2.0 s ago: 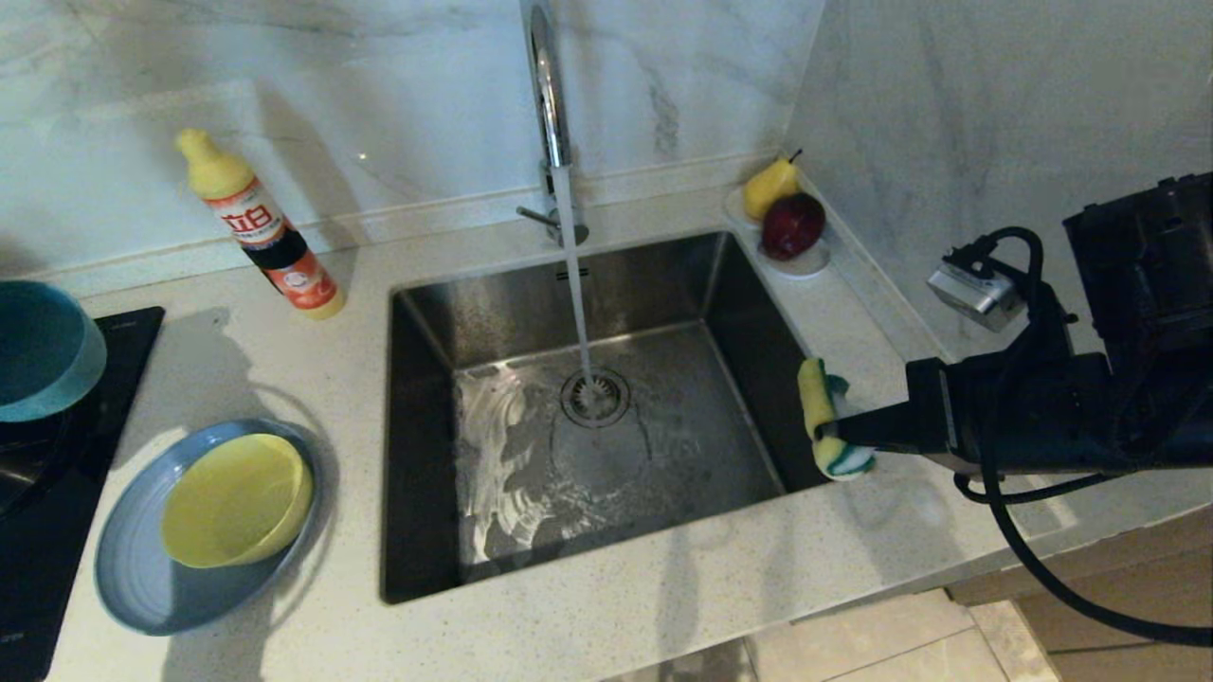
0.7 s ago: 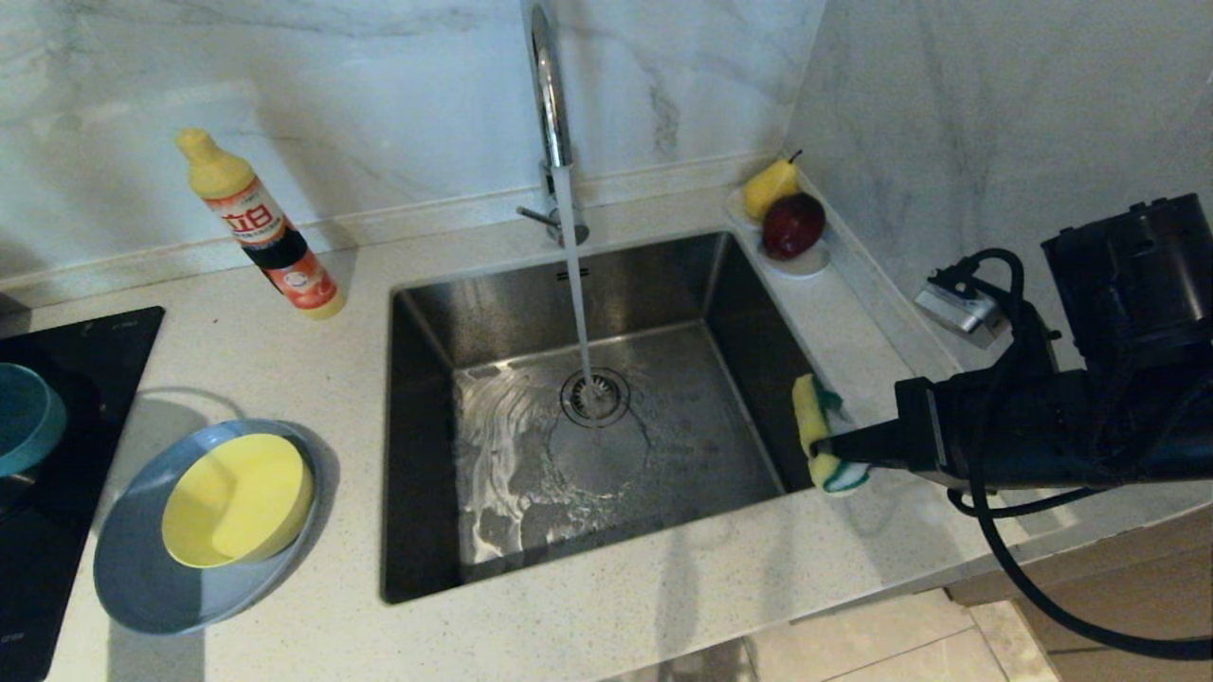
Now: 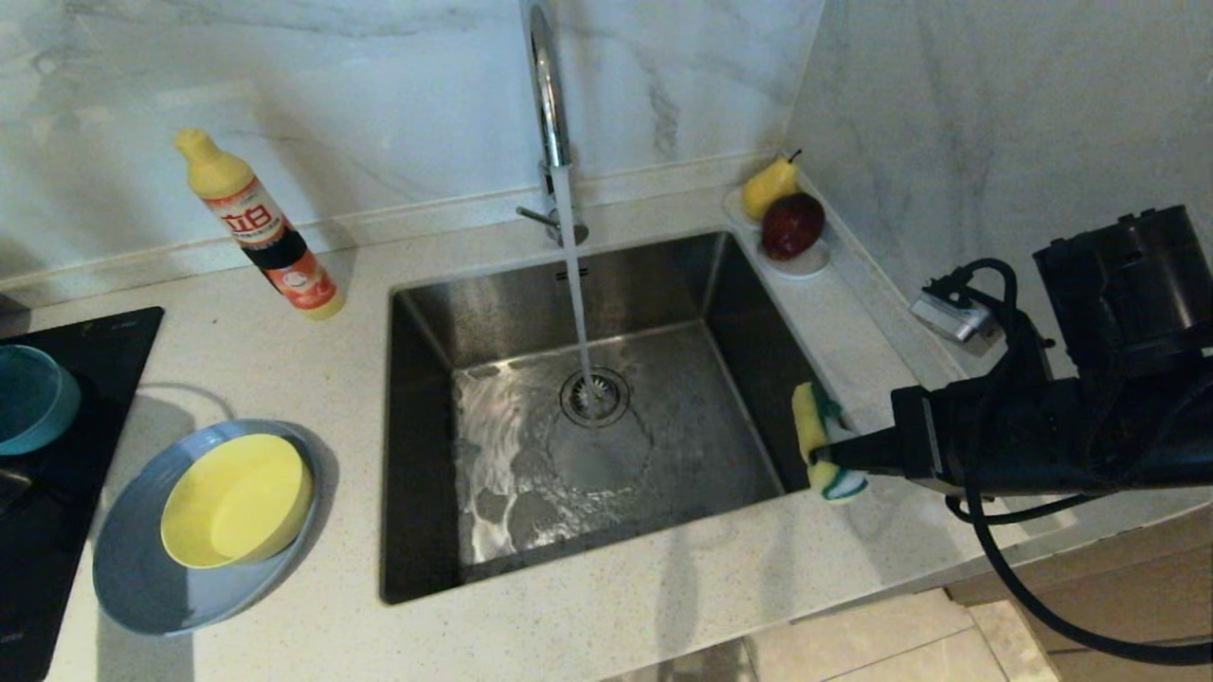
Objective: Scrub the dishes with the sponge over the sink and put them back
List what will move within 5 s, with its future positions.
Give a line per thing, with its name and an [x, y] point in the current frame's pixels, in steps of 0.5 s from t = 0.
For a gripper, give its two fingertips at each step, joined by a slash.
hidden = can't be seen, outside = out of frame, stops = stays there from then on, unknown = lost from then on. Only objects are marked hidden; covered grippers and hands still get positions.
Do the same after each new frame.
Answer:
teal bowl: [17, 400] [35, 387] [38, 390] [43, 385] [47, 383] [49, 381] [49, 381] [49, 381] [49, 381] [49, 381] hidden
yellow and green sponge: [824, 443] [823, 449] [823, 455] [830, 455] [840, 458] [846, 461] [833, 465] [829, 465] [824, 461] stops
robot's left gripper: outside [18, 443]/[19, 441] [24, 447]/[34, 429] outside/[19, 370] outside [11, 352]/[13, 350] [100, 465]/[169, 428] [64, 515]/[174, 477] [100, 531]/[214, 491] [138, 542]/[249, 500] [154, 542]/[261, 499]
robot's right gripper: [808, 465]/[810, 466] [807, 471]/[808, 471] [805, 477]/[807, 478] [814, 478]/[816, 478] [826, 494]/[828, 495] [829, 481]/[831, 482] [816, 487]/[817, 487] [813, 490]/[814, 491] [802, 485]/[804, 486] stops

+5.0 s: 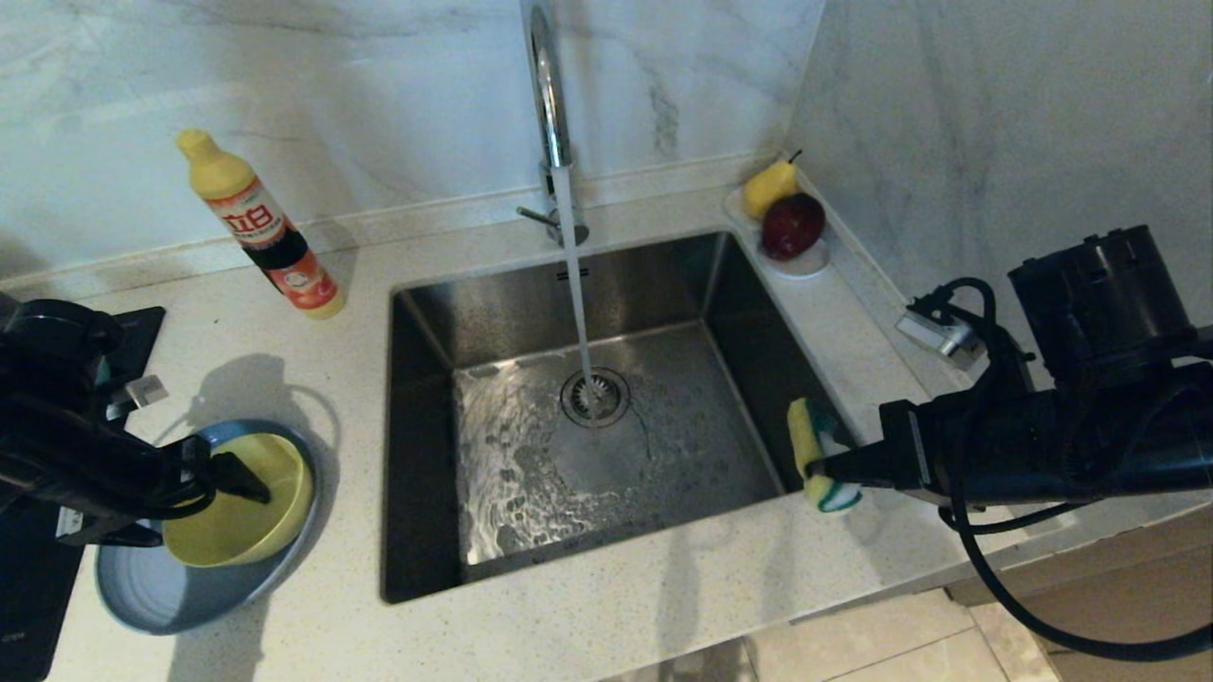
yellow bowl: [237, 500] [239, 498] [235, 500] [232, 476] [214, 455] [187, 404] [223, 356] [346, 340] [468, 324] [538, 325] [561, 337]
robot's left gripper: [154, 542]/[261, 499] [160, 545]/[266, 502] [181, 526]/[233, 505] [199, 502]/[201, 501] [160, 485]/[162, 484] [140, 445]/[142, 444] [166, 377]/[168, 376] [330, 345]/[332, 344] [447, 357]/[449, 357] [504, 362]/[505, 361] [528, 368]/[530, 368]

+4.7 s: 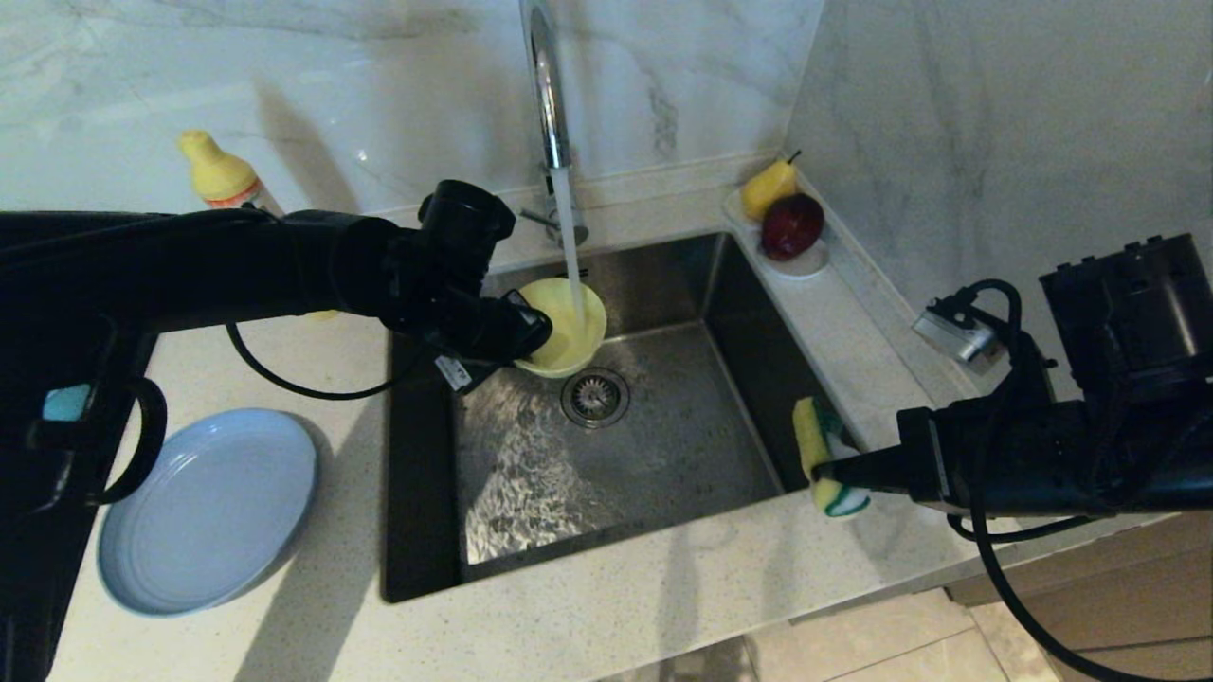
yellow bowl: [555, 328] [563, 342] [572, 356] [566, 364] [506, 347] [458, 299] [412, 246] [419, 225] [422, 240] [433, 322] [476, 414]
yellow and green sponge: [828, 458] [829, 459] [830, 460] [831, 460] [834, 460] [832, 461] [830, 462] [825, 463] [830, 449] [835, 403] [801, 393]
robot's left gripper: [517, 361]/[518, 360] [529, 373]/[530, 372] [522, 394]/[523, 394] [537, 399]/[538, 398] [462, 381]/[463, 380] [378, 317]/[379, 317] [349, 255]/[351, 255] [362, 220]/[364, 220] [359, 227]/[361, 227] [386, 322]/[388, 321] [431, 447]/[433, 446]
robot's right gripper: [811, 482]/[812, 482] [815, 479]/[816, 479] [813, 481]/[814, 482] [813, 483]/[814, 483] [816, 484]/[817, 484] [816, 484]/[817, 485] [815, 486]/[817, 486] [805, 493]/[806, 493] [809, 479]/[810, 479] [818, 425]/[820, 426] [789, 418]/[789, 419]

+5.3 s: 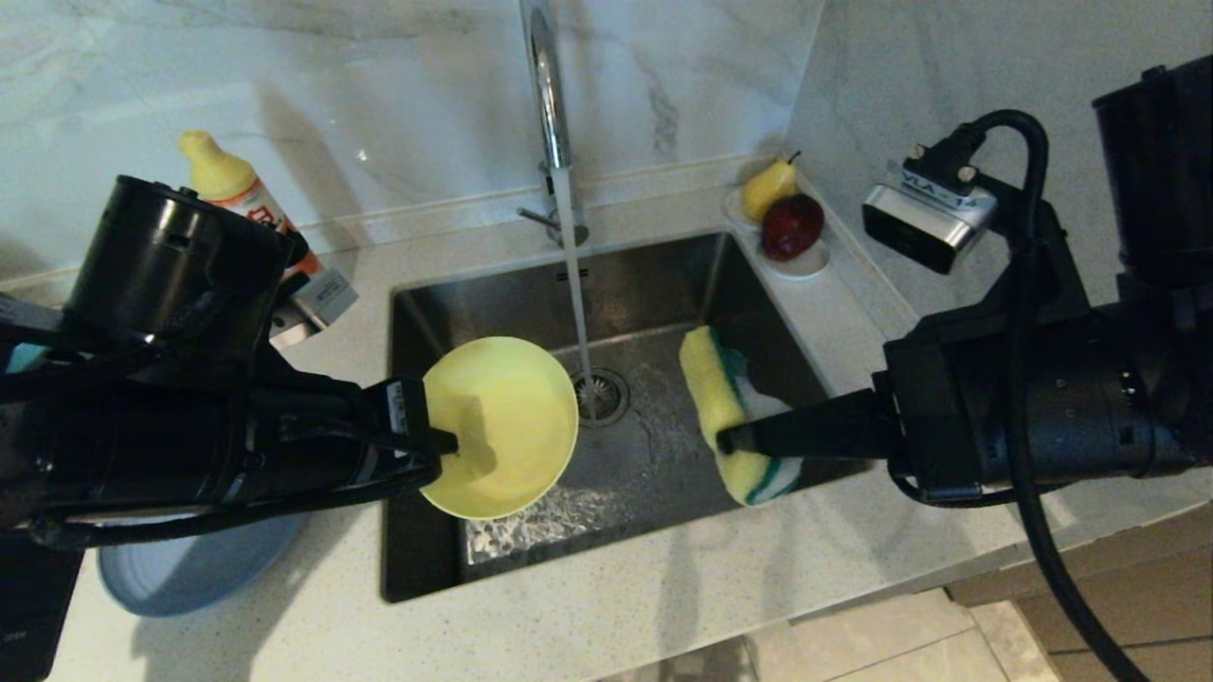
yellow bowl: [491, 428] [509, 444] [516, 441] [523, 436] [532, 464] [542, 482] [547, 484] [545, 483] [538, 487] [532, 492] [529, 449]
yellow and green sponge: [735, 419] [618, 444] [584, 458] [555, 473] [546, 466] [541, 467] [544, 470] [548, 470] [550, 467] [551, 463] [540, 466]
robot's left gripper: [445, 447]/[447, 446] [460, 462]/[461, 462] [469, 459]/[471, 459] [473, 456]/[475, 455] [477, 472]/[479, 472] [486, 497]/[487, 496] [492, 489]/[494, 488] [488, 487]/[490, 487] [481, 506]/[483, 506] [478, 503]/[480, 502] [471, 440]/[473, 440]
robot's right gripper: [716, 454]/[717, 454] [588, 483]/[590, 482] [518, 526]/[520, 525] [519, 510]/[521, 510] [517, 493]/[519, 493] [519, 494]/[521, 494] [527, 502]/[529, 501] [534, 504]/[536, 504] [547, 483]/[549, 483] [544, 485]/[546, 485] [528, 513]/[530, 513]

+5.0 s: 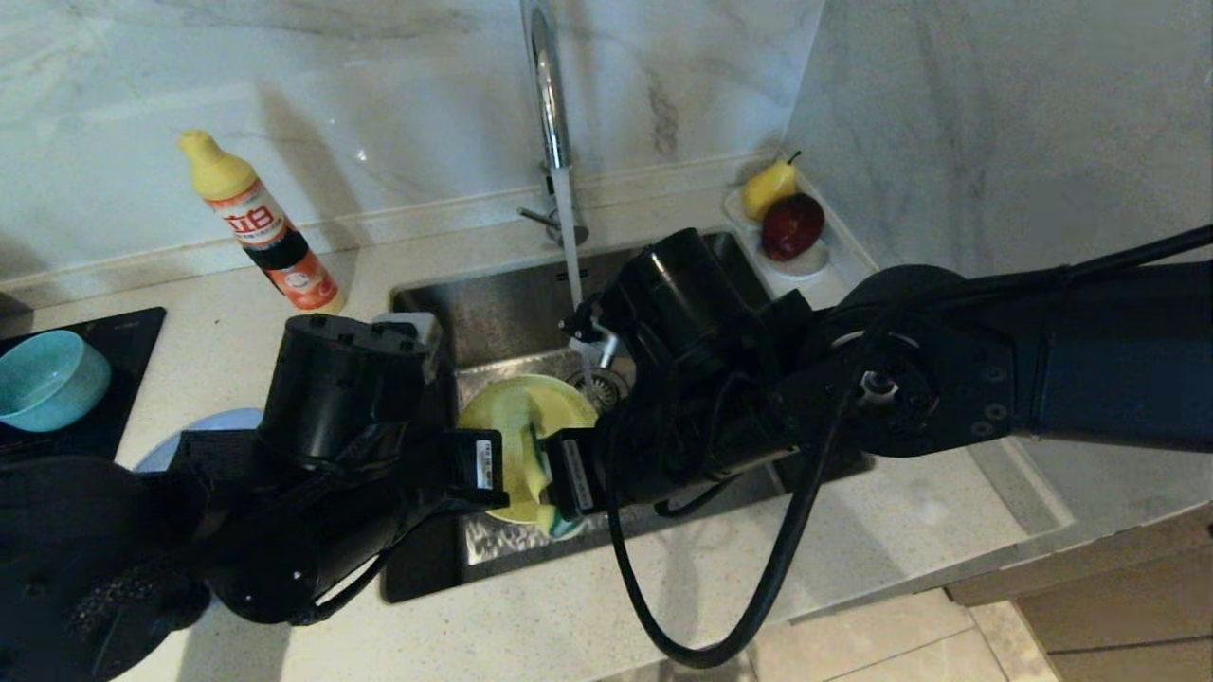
yellow bowl: [529, 449] [528, 443] [517, 438] [508, 433] [501, 427] [502, 421] [504, 414] [507, 418] [507, 421] [494, 405] [496, 415]
yellow and green sponge: [540, 466] [539, 485] [546, 464] [548, 435] [550, 409] [552, 410] [554, 411] [554, 412] [552, 410] [567, 418] [574, 432]
robot's left gripper: [471, 440]/[473, 440] [472, 431]/[474, 431] [465, 440]/[467, 440] [461, 449]/[463, 449] [473, 464]/[476, 465] [485, 435]/[488, 435] [469, 432]/[473, 432] [454, 415]/[457, 415] [454, 415]/[455, 415] [436, 398]/[438, 398] [439, 400]/[441, 400]
robot's right gripper: [528, 513]/[530, 513] [523, 538]/[525, 537] [548, 506]/[550, 505] [555, 461]/[557, 461] [543, 429]/[545, 429] [555, 439]/[557, 439] [559, 444]/[561, 444] [558, 435]/[560, 435] [565, 438]/[568, 437] [572, 450]/[574, 449] [589, 454]/[591, 453]

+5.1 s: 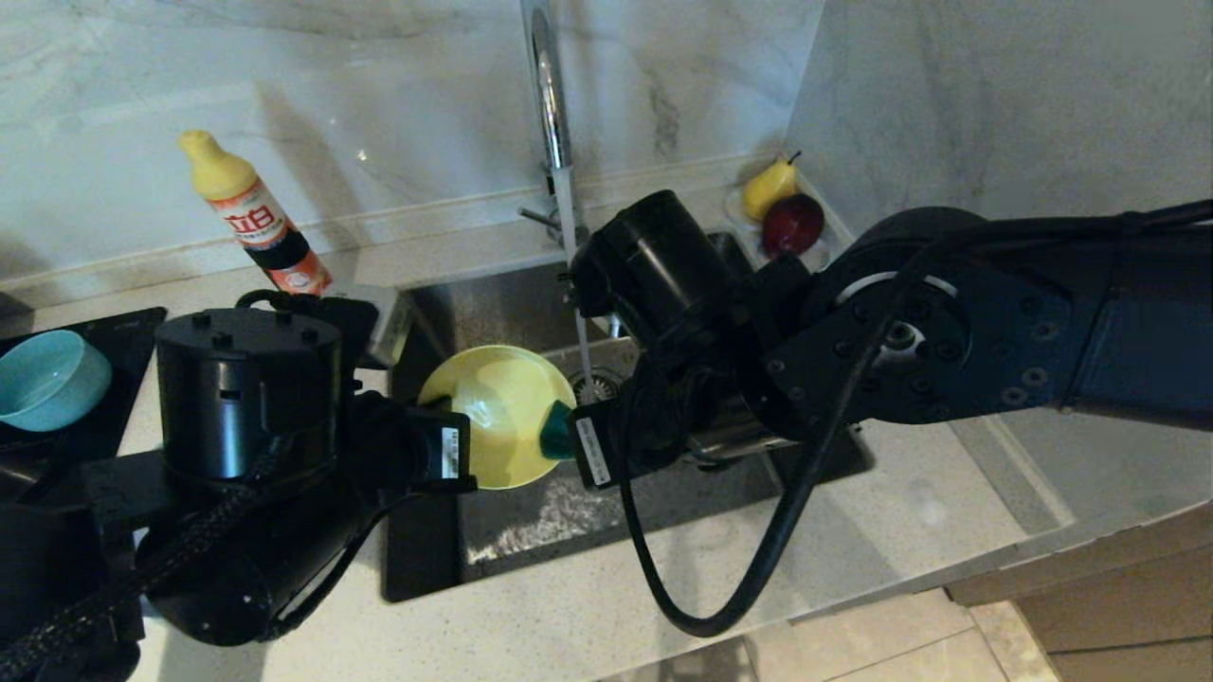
yellow and green sponge: [574, 434] [565, 439] [555, 443] [560, 433] [562, 425] [556, 427] [547, 440] [551, 456] [555, 450] [558, 443] [561, 438]
robot's left gripper: [441, 403]/[443, 404] [467, 420]/[468, 421] [475, 431]/[476, 431] [460, 411]/[461, 411] [424, 402]/[426, 402] [424, 417]/[426, 418] [420, 408]/[422, 408] [423, 416]/[424, 417] [429, 428]/[431, 428] [413, 409]/[415, 409] [418, 395]/[420, 395]
robot's right gripper: [588, 455]/[590, 455] [572, 459]/[574, 458] [548, 465]/[550, 464] [543, 473]/[545, 472] [575, 463]/[577, 462] [564, 453]/[566, 453] [550, 479]/[552, 478] [558, 471]/[560, 470] [562, 445]/[565, 445] [581, 456]/[583, 455] [552, 497]/[554, 496]

